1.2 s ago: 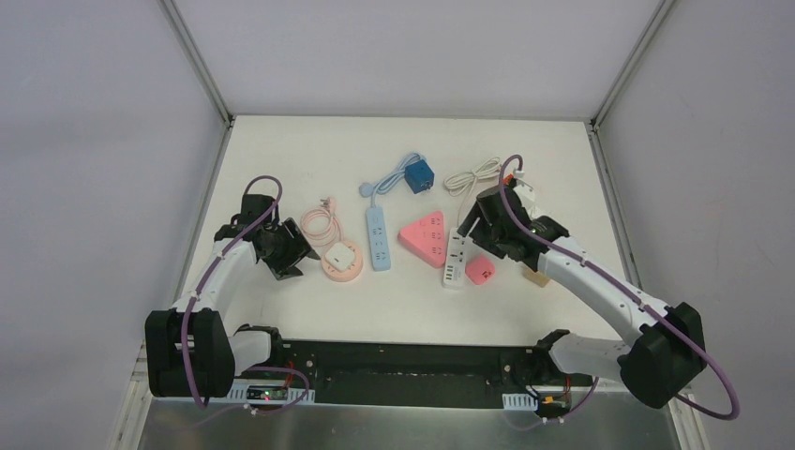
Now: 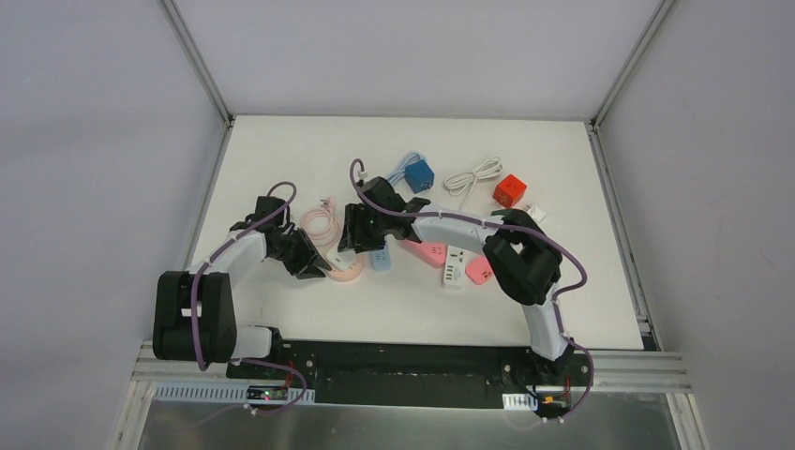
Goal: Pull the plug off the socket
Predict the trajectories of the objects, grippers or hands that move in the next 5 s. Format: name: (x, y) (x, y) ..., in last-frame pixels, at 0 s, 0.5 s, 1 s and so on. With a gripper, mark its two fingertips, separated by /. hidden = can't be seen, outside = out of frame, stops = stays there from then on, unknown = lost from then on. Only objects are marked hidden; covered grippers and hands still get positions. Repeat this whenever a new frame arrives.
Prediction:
robot's right gripper: (340, 249)/(355, 250) (333, 245)/(340, 245) (337, 244)/(350, 244) (340, 241)/(356, 243) (337, 253)/(350, 254) (337, 249)/(345, 249) (336, 250)/(352, 251) (338, 255)/(347, 256) (324, 259)/(332, 259) (338, 241)/(354, 243) (335, 262)/(350, 262)

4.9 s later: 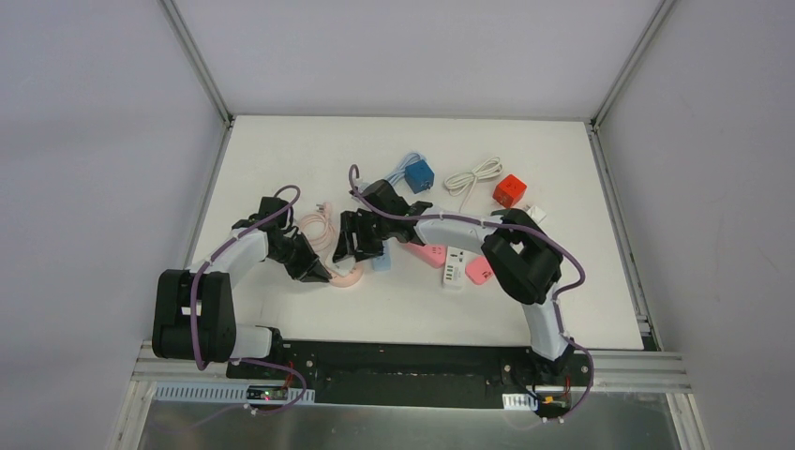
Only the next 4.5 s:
white plug adapter: (342, 264) (337, 261) (339, 262) (331, 247) (354, 234) (390, 218) (402, 211) stops
robot's left gripper: (327, 277)/(329, 275) (326, 275)/(328, 273) (326, 276)/(328, 274) (324, 280)/(326, 278) (314, 269)/(320, 264) (296, 261)/(322, 246) (292, 261)/(323, 244) (289, 260)/(321, 245) (260, 248)/(297, 233) (201, 269)/(245, 252)
robot's right gripper: (334, 260)/(351, 260) (339, 261)/(342, 261) (342, 263)/(344, 264) (337, 249)/(338, 250) (357, 228)/(359, 230) (393, 213)/(396, 215) (398, 205)/(408, 211) (425, 187)/(452, 200) (528, 188)/(566, 210) (671, 195)/(711, 228)

